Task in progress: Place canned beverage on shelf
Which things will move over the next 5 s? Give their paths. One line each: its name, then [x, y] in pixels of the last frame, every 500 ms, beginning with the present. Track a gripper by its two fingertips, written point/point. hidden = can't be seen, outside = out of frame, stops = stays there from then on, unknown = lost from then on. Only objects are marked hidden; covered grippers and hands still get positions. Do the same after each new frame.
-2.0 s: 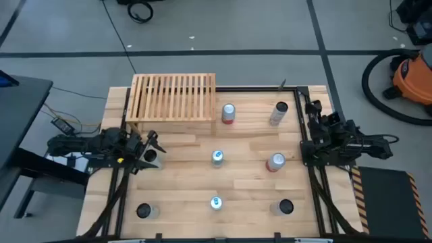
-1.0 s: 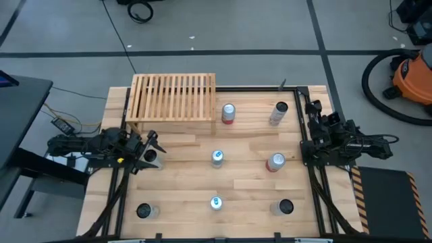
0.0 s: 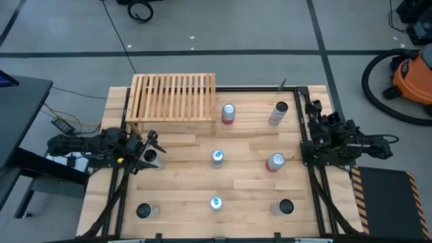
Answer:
robot's left gripper: [166, 153]/[158, 167] [166, 153]/[158, 167] [166, 153]/[158, 167] [166, 153]/[158, 167] [166, 151]/[158, 166] [167, 146]/[161, 161] [167, 144]/[162, 159] [158, 132]/[154, 147] [156, 131]/[153, 146] [161, 133]/[158, 148] [163, 133]/[160, 148]
robot's right gripper: [310, 118]/[306, 103] [310, 118]/[306, 103] [310, 118]/[306, 103] [314, 117]/[310, 102] [314, 118]/[309, 103] [297, 109]/[301, 94] [284, 109]/[290, 93] [268, 107]/[273, 91] [245, 97]/[253, 84] [242, 92]/[251, 82] [262, 97]/[273, 87]

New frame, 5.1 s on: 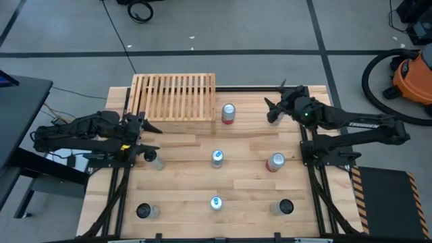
tall white can with black lid: [278, 113] [278, 113] [278, 113] [278, 113] [278, 113] [270, 105] [257, 94] [241, 79] [224, 71] [210, 72] [203, 77]
robot's right gripper: [265, 99]/[276, 90] [276, 100]/[289, 95] [275, 106]/[288, 102] [275, 109]/[288, 105] [275, 110]/[285, 107] [268, 105]/[277, 102] [257, 87]/[267, 81] [235, 75]/[244, 68] [214, 67]/[222, 59] [202, 69]/[209, 61] [199, 75]/[207, 67]

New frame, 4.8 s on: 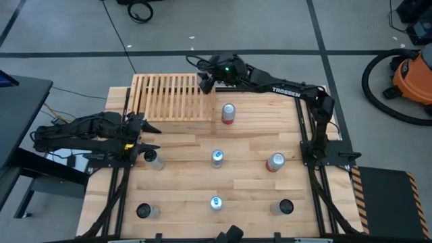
robot's right gripper: [198, 73]/[206, 65] [198, 78]/[206, 69] [198, 76]/[207, 67] [196, 78]/[206, 66] [198, 74]/[208, 62] [204, 70]/[214, 57] [214, 67]/[223, 52] [216, 103]/[218, 84] [216, 113]/[220, 94] [225, 146]/[227, 126] [223, 159]/[224, 141]

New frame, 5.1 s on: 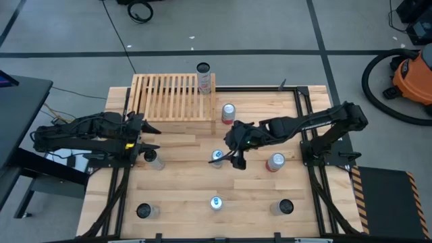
slim blue and silver can: [217, 159] [217, 159] [217, 159] [217, 159] [217, 159] [217, 159] [217, 159] [215, 157] [205, 134] [193, 97] [190, 94]
robot's right gripper: [223, 159]/[224, 141] [223, 165]/[218, 147] [220, 164]/[215, 146] [217, 166]/[212, 148] [219, 166]/[214, 149] [216, 168]/[212, 151] [216, 166]/[213, 152] [213, 161]/[211, 150] [200, 138]/[199, 127] [192, 92]/[193, 79] [191, 79]/[193, 66]

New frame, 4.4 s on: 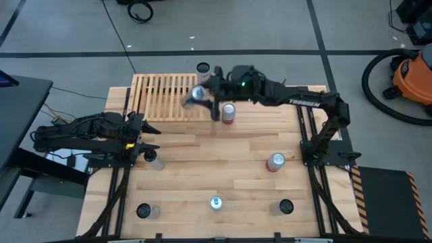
slim blue and silver can: [194, 97] [190, 94] [187, 91] [184, 88] [186, 91] [188, 90] [188, 88] [189, 88] [187, 94] stops
robot's right gripper: [192, 99]/[193, 86] [192, 78]/[195, 65] [178, 89]/[180, 77] [180, 89]/[183, 78] [184, 90]/[186, 80] [184, 93]/[185, 83] [184, 90]/[186, 79] [185, 89]/[186, 78] [182, 99]/[184, 88] [183, 92]/[187, 82] [184, 96]/[188, 86]

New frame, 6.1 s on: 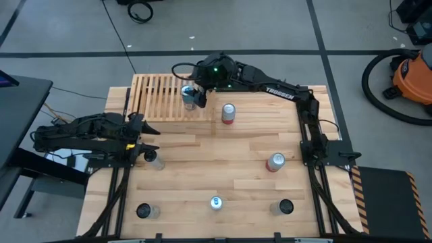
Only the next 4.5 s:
robot's right gripper: [185, 92]/[190, 78] [197, 103]/[200, 91] [197, 108]/[197, 107] [190, 111]/[190, 111] [191, 109]/[191, 109] [191, 104]/[191, 104] [190, 100]/[190, 100] [194, 101]/[194, 101] [192, 98]/[193, 98] [195, 102]/[195, 102]

